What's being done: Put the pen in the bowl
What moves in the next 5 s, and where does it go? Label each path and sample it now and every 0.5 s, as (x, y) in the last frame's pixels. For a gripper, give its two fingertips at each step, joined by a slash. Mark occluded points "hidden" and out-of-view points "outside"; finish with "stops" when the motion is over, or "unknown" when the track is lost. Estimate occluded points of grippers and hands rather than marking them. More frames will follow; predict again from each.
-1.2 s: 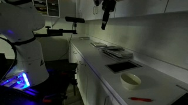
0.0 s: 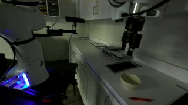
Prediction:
red pen: (141, 99) (141, 99) (141, 99) (141, 99) (141, 100) (142, 101) (142, 101) (145, 101) (140, 94) (134, 85) (127, 76)
gripper: (129, 55)/(123, 50) (141, 71)/(132, 63) (143, 73)/(134, 65) (149, 95)/(139, 81) outside/(142, 91) outside/(141, 97) (147, 103)/(145, 101) (149, 104)/(147, 101) (152, 86)/(150, 84) (136, 76)/(134, 75) (128, 77)/(126, 76)

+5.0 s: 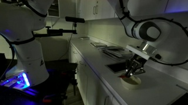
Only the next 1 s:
red pen: (127, 76) (129, 79) (131, 82)
gripper: (128, 77)/(126, 76) (130, 79)/(129, 78) (139, 80)/(132, 76)

